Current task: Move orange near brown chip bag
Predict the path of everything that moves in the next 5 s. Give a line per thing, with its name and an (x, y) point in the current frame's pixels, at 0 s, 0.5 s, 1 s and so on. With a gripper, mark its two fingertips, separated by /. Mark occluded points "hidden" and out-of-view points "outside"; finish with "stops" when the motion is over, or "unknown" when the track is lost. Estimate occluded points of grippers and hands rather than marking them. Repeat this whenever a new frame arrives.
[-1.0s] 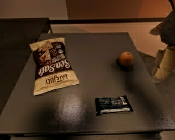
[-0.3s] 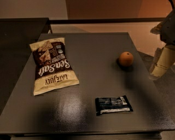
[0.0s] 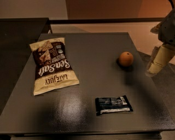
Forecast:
orange: (126, 59) (126, 59) (126, 59) (126, 59) (126, 59) (126, 59) (126, 59) (121, 59) (113, 55) (100, 54) (90, 56)
robot gripper: (149, 75)/(151, 31) (141, 71)/(146, 32) (133, 70)/(139, 36) (129, 72)/(136, 41) (125, 73)/(132, 45) (122, 72)/(129, 49) (121, 68)/(124, 56) (117, 66)/(120, 55) (109, 62)/(112, 51) (96, 62)/(99, 50) (87, 64)/(90, 52)

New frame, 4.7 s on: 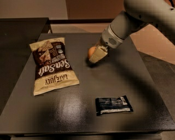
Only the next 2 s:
orange: (95, 54) (88, 57) (84, 59) (83, 61) (81, 62)
robot gripper: (92, 62)/(95, 50) (84, 65)/(87, 53) (81, 68)/(84, 55) (80, 70)/(83, 56) (78, 72)/(82, 57)

